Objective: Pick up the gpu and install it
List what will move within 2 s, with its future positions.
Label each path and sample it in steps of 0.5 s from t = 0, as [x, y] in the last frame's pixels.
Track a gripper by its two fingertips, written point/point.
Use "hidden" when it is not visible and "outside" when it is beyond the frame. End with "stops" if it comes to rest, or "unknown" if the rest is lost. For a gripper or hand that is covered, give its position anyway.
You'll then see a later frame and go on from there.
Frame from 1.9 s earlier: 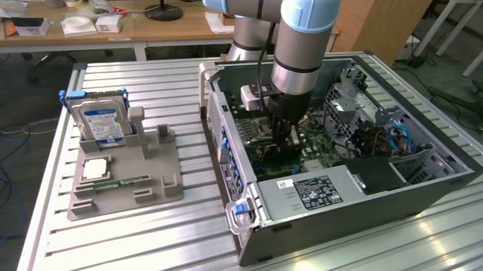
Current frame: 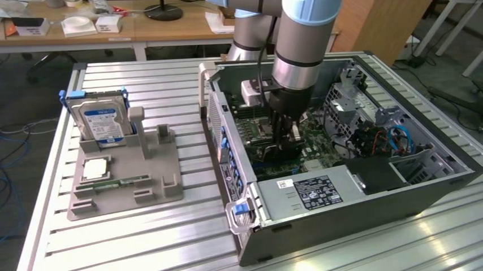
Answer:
gripper: [275, 146]/[279, 154] [276, 143]/[280, 151] [278, 139]/[281, 147] [279, 140]/[281, 145] [280, 142]/[280, 142]

